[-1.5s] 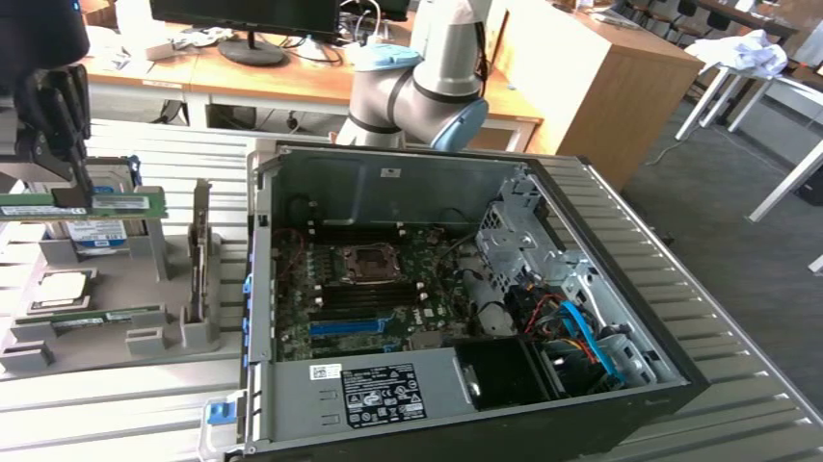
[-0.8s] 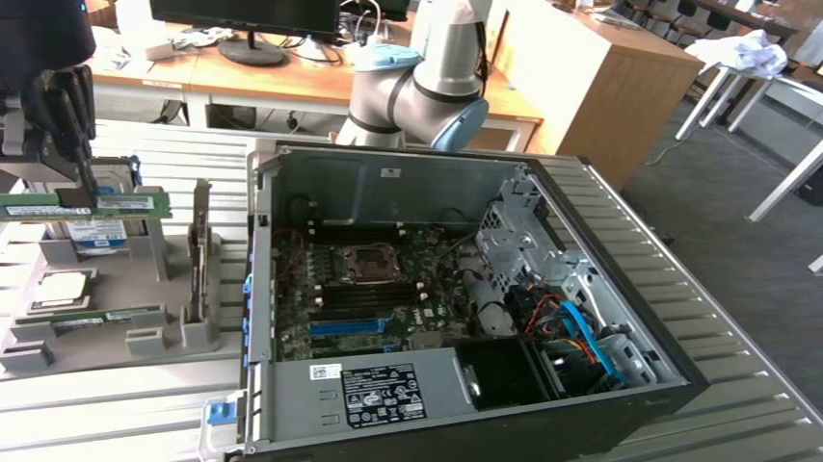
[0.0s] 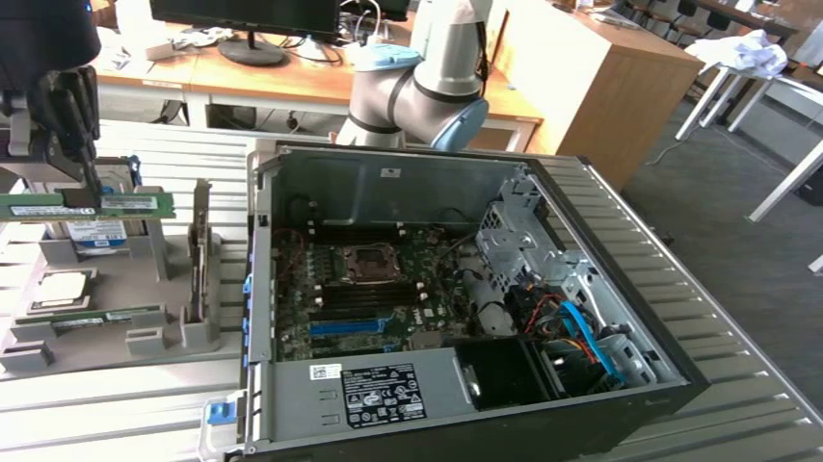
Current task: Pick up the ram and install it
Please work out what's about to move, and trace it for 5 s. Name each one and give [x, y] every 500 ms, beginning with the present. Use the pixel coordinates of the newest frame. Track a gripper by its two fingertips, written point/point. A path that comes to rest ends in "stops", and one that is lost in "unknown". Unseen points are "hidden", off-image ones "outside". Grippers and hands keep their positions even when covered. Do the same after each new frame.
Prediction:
green RAM stick: [80, 205] [83, 206] [86, 206] [89, 206] [91, 206] [95, 207] [98, 207] [102, 207] [105, 207] stops
black robot gripper: [84, 208]/[89, 203] [87, 208]/[92, 203] [91, 208]/[96, 203] [94, 208]/[99, 203] [98, 208]/[103, 203] [101, 208]/[106, 203] [105, 208]/[110, 203] [108, 208]/[112, 203] [111, 208]/[115, 203] stops

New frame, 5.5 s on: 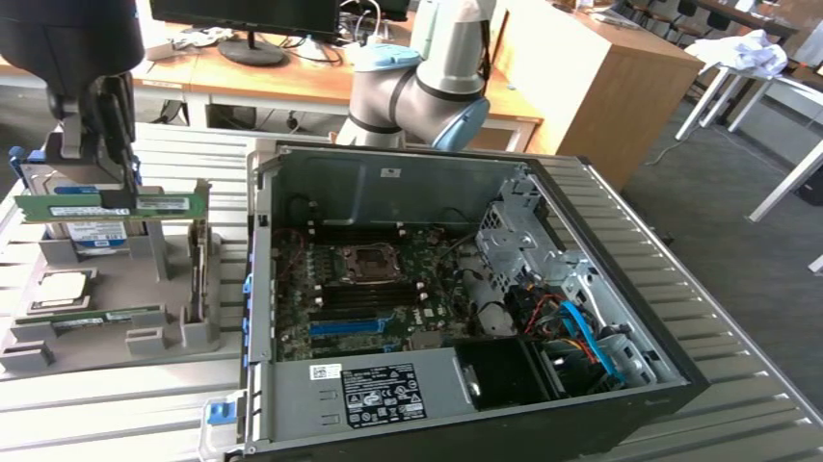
green RAM stick: [114, 207] [118, 207] [121, 208] [124, 208] [128, 208] [132, 208] [136, 208] [139, 208] [142, 208] [146, 208] [149, 208]
black robot gripper: [120, 208]/[123, 203] [123, 208]/[127, 203] [127, 209]/[131, 204] [131, 209]/[134, 204] [134, 209]/[138, 204] [138, 209]/[142, 204] [142, 209]/[146, 204] [145, 209]/[149, 204] [149, 209]/[152, 204] [152, 209]/[156, 204] [156, 209]/[160, 204]

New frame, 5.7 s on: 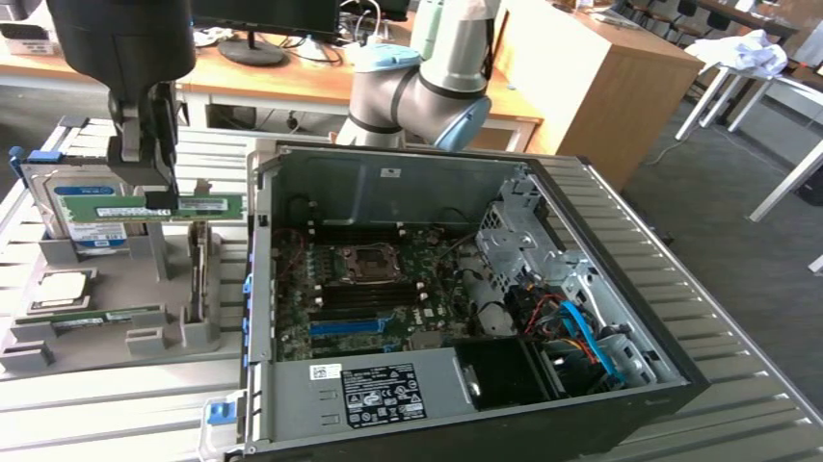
green RAM stick: [154, 208] [159, 208] [163, 208] [167, 208] [172, 208] [176, 209] [180, 209] [185, 209] [191, 209] [196, 209] [202, 209]
black robot gripper: [161, 209]/[165, 204] [165, 209]/[169, 204] [169, 209]/[173, 204] [174, 209]/[177, 204] [178, 209]/[182, 204] [183, 209]/[186, 204] [187, 210]/[190, 205] [191, 210]/[195, 205] [197, 210]/[200, 205] [203, 210]/[206, 205] [209, 210]/[212, 205]

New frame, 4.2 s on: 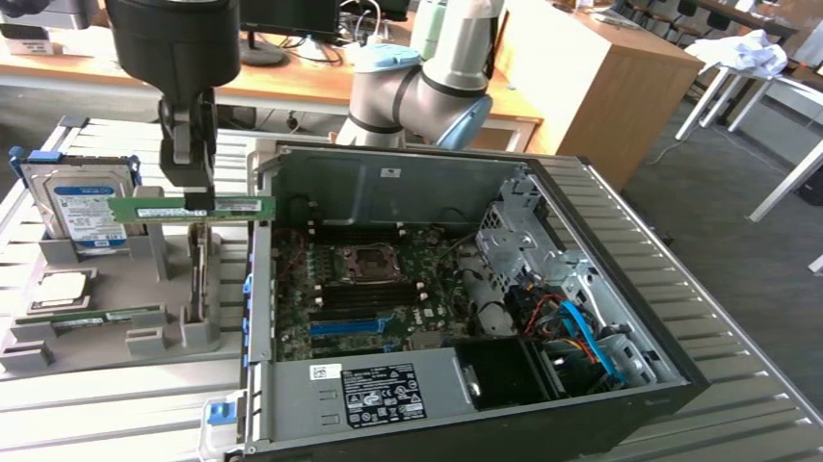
green RAM stick: [193, 209] [199, 209] [204, 209] [210, 209] [216, 209] [222, 210] [228, 210] [234, 210] [240, 210] [245, 210] [250, 210]
black robot gripper: [199, 210]/[202, 205] [205, 210]/[208, 205] [211, 210]/[214, 205] [218, 210]/[220, 205] [223, 210]/[226, 205] [229, 210]/[232, 205] [235, 210]/[237, 205] [240, 210]/[243, 205] [246, 210]/[249, 205] [251, 211]/[254, 206] [256, 211]/[258, 206]

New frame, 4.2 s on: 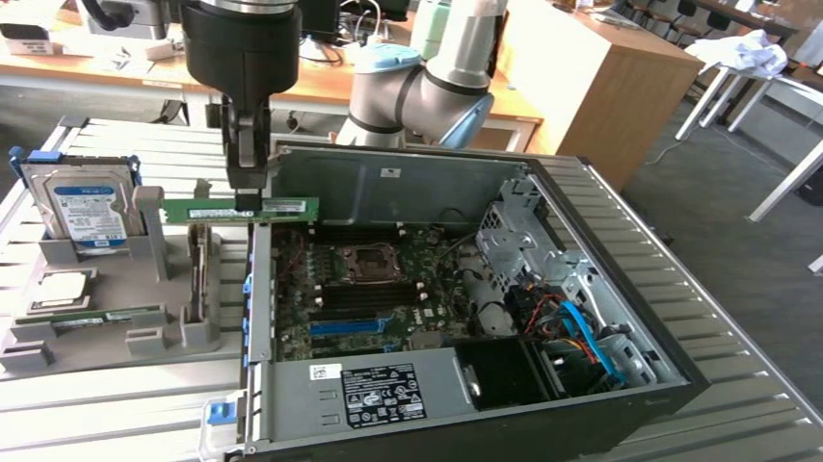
green RAM stick: [242, 210] [247, 210] [251, 210] [256, 210] [261, 210] [266, 210] [271, 210] [276, 210] [279, 210] [284, 212] [290, 212]
black robot gripper: [248, 210]/[251, 205] [253, 211]/[256, 206] [259, 211]/[260, 206] [264, 211]/[265, 206] [269, 212]/[270, 207] [274, 212]/[275, 207] [279, 212]/[280, 207] [283, 212]/[285, 207] [288, 212]/[289, 207] [293, 212]/[294, 207] [297, 212]/[299, 207]

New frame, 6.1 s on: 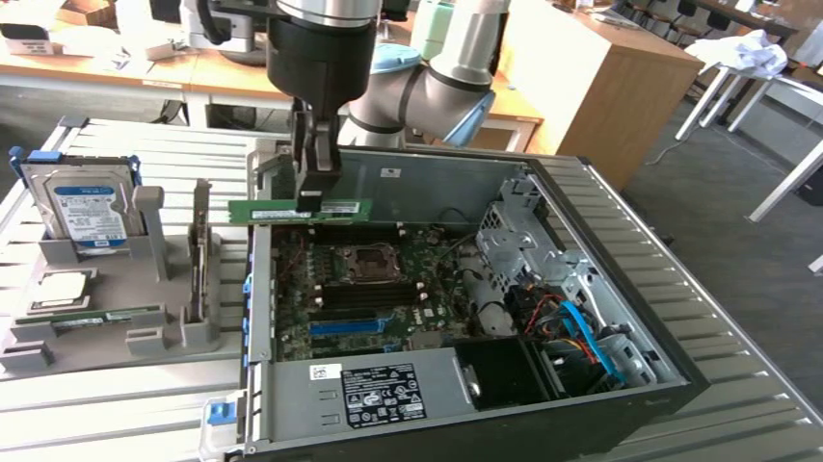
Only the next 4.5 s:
green RAM stick: [300, 212] [304, 212] [309, 212] [314, 212] [320, 212] [325, 212] [331, 212] [336, 212] [342, 212] [347, 212]
black robot gripper: [309, 212]/[309, 207] [313, 212]/[313, 207] [318, 212]/[318, 207] [323, 213]/[323, 208] [329, 213]/[329, 208] [334, 213]/[334, 208] [339, 213]/[339, 208] [346, 213]/[345, 208] [352, 213]/[351, 208] [358, 213]/[356, 208]

